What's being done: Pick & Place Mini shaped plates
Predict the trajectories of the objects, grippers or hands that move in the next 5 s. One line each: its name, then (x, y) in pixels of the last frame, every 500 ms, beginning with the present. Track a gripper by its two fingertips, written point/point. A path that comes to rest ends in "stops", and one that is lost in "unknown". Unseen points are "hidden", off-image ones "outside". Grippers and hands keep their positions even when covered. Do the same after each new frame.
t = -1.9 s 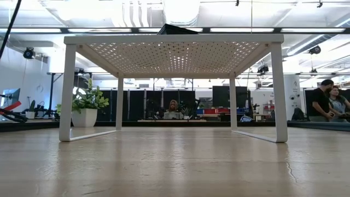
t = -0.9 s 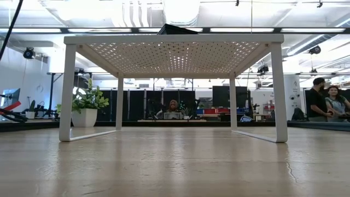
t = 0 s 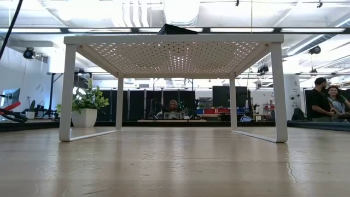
black mini plate: hidden (179, 9) (178, 25) (177, 27) stops
robot's left gripper: outside (168, 2)/(168, 2) (165, 20)/(165, 20) (166, 22)/(166, 22) (165, 24)/(167, 21) outside outside outside outside outside outside

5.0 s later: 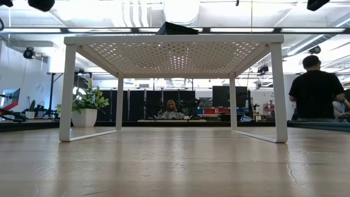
robot's left gripper: outside outside (70, 5)/(70, 5) (73, 22)/(73, 22) (73, 29)/(73, 29) (73, 34)/(73, 34) stops
robot's right gripper: outside outside outside (310, 6)/(310, 6) (310, 9)/(310, 9) (310, 22)/(310, 22) stops

